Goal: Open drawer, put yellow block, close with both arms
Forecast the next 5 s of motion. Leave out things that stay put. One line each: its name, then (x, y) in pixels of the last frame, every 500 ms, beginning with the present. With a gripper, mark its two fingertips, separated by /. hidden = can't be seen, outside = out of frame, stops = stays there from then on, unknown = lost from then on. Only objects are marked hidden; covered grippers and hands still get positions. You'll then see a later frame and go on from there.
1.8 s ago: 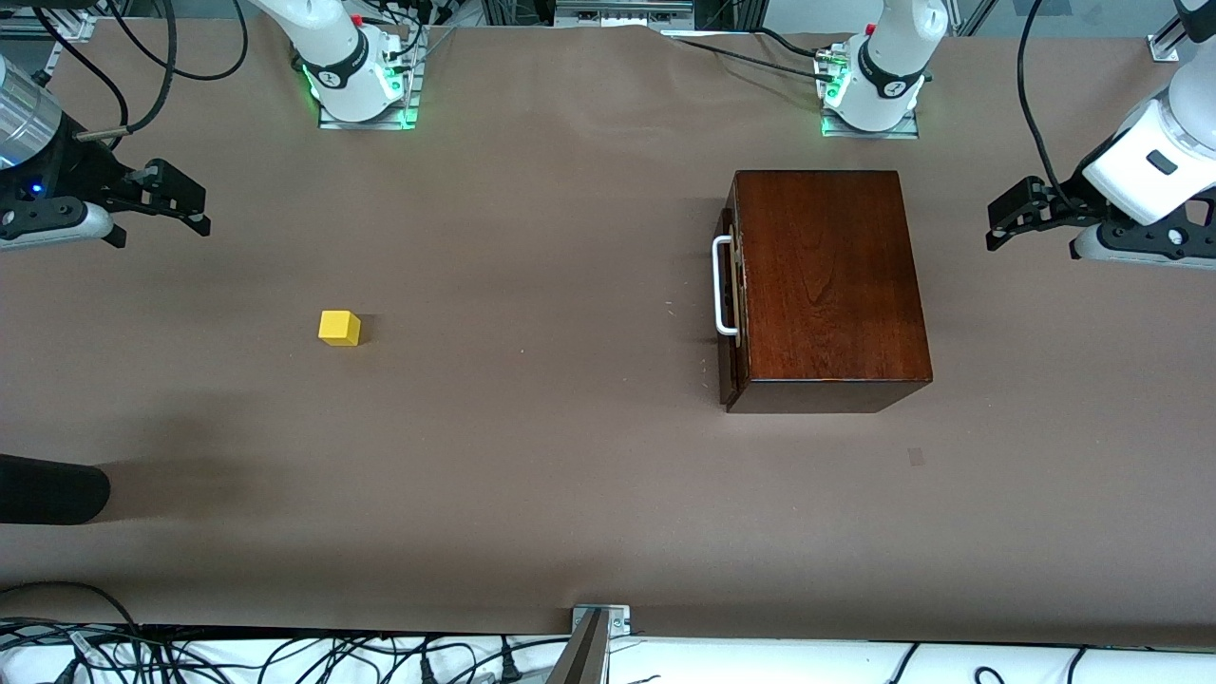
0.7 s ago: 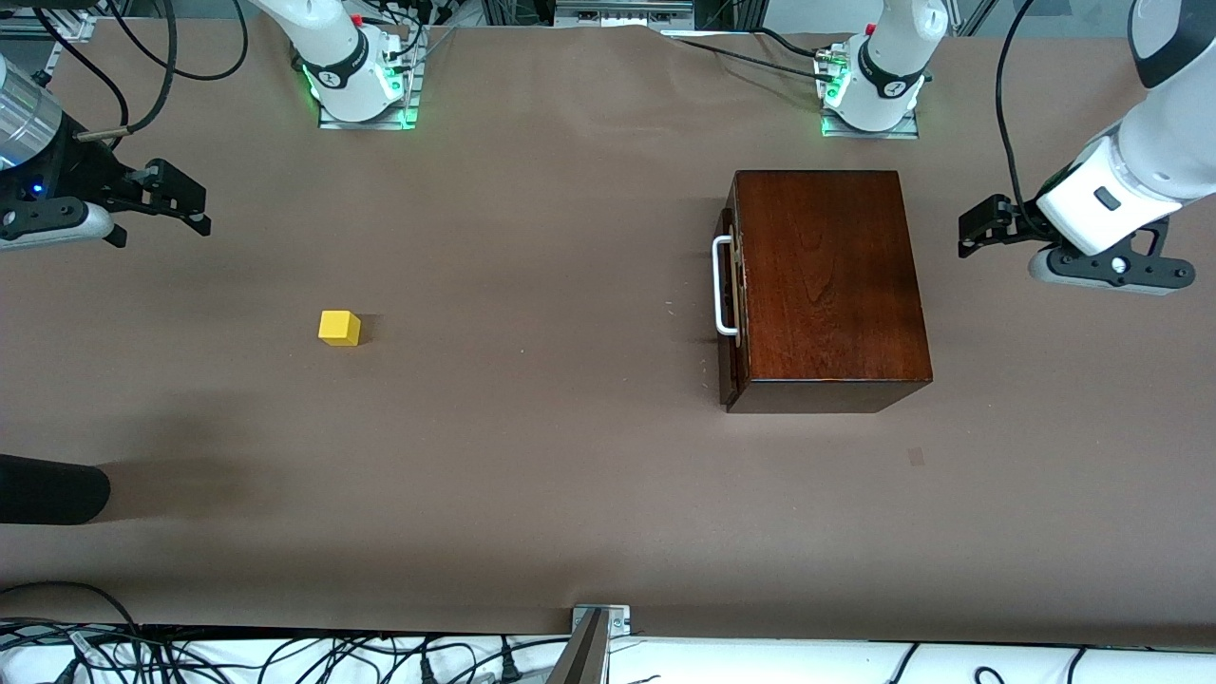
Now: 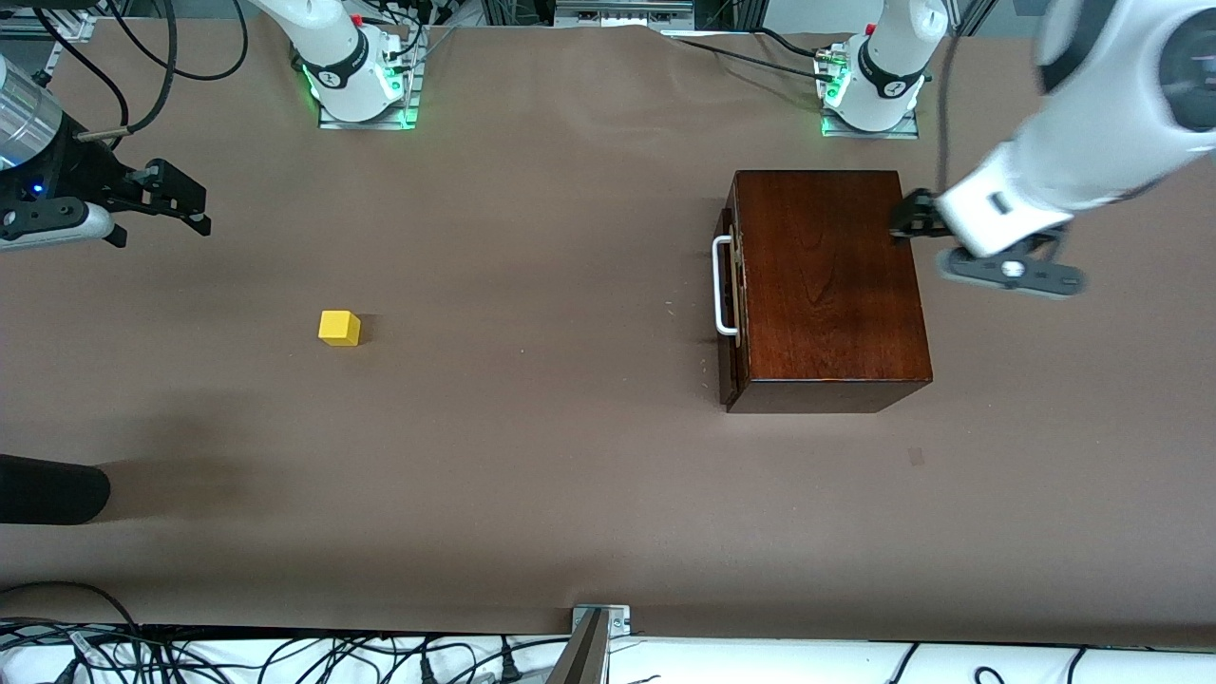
wooden drawer with white handle: (809, 289) (809, 289) (809, 289) (809, 289) (809, 289) (809, 289) (803, 289) (785, 289) (763, 289) (754, 289) (751, 289)
robot's left gripper: (901, 236)/(973, 251) (751, 244)/(819, 250) (694, 268)/(754, 270) (682, 283)/(736, 281) (673, 288)/(726, 285) (672, 288)/(725, 284) (665, 285)/(717, 282) (643, 284)/(694, 283) (615, 286)/(667, 285) (600, 286)/(653, 285) (644, 261)/(706, 257)
robot's right gripper: (127, 240)/(205, 229) (129, 240)/(206, 229) (129, 241)/(206, 230) (130, 243)/(206, 232) (129, 260)/(206, 249) (137, 273)/(214, 263) (152, 285)/(226, 275) (171, 280)/(241, 270) (202, 288)/(267, 280) (252, 321)/(310, 316) (285, 337)/(337, 334)

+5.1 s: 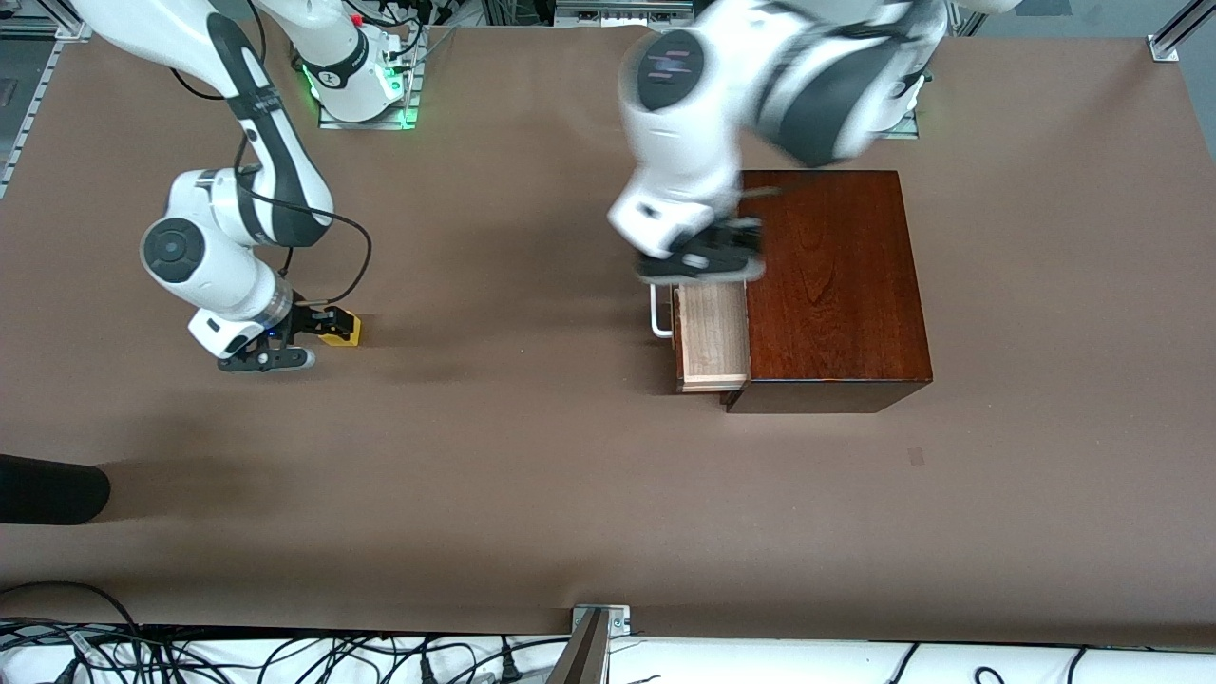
yellow block: (340, 327) (339, 329) (338, 332) hidden hidden hidden (706, 221) (702, 239) (699, 256) (701, 268) (701, 268)
robot's left gripper: (670, 264)/(736, 261) (870, 306)/(947, 312) (973, 278)/(1048, 286) (982, 264)/(1055, 271) stops
robot's right gripper: (291, 338)/(343, 335) (308, 337)/(357, 334) (321, 339)/(350, 337) (365, 342)/(396, 329) (521, 309)/(545, 283) (687, 246)/(694, 220) (716, 236)/(716, 211) (713, 260)/(709, 235) (709, 270)/(702, 245) (703, 289)/(695, 257) (715, 289)/(710, 241)

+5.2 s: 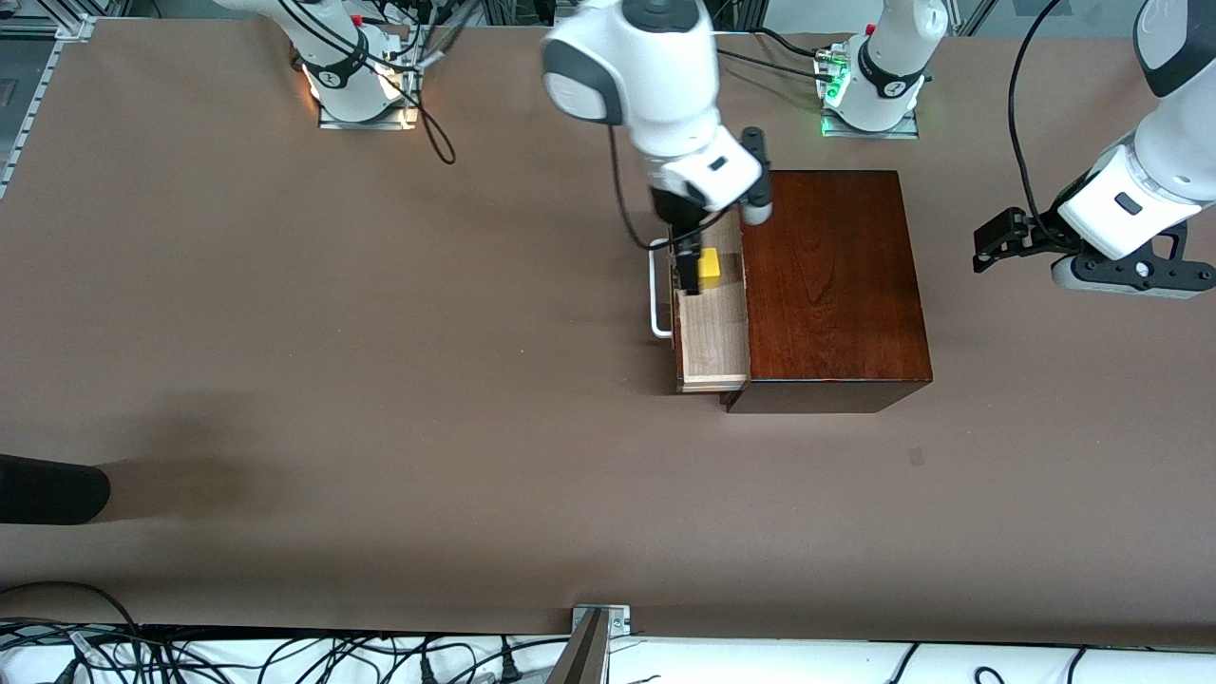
wooden drawer with white handle: (751, 289) (751, 289) (751, 289) (751, 289) (751, 289) (751, 289) (792, 289) (808, 289) stops
robot's left gripper: (980, 264)/(1052, 272) (951, 235)/(1023, 248) (768, 172)/(827, 209) (652, 202)/(680, 258) (629, 248)/(624, 303) (649, 259)/(641, 311) (696, 258)/(691, 311) (715, 260)/(712, 314) (734, 250)/(737, 312) (867, 246)/(904, 310) (972, 249)/(1046, 287)
robot's right gripper: (694, 293)/(694, 242) (418, 380)/(466, 320) (238, 273)/(316, 239) (184, 262)/(263, 246) (156, 261)/(237, 248) (154, 249)/(234, 236) (127, 249)/(207, 240) stops

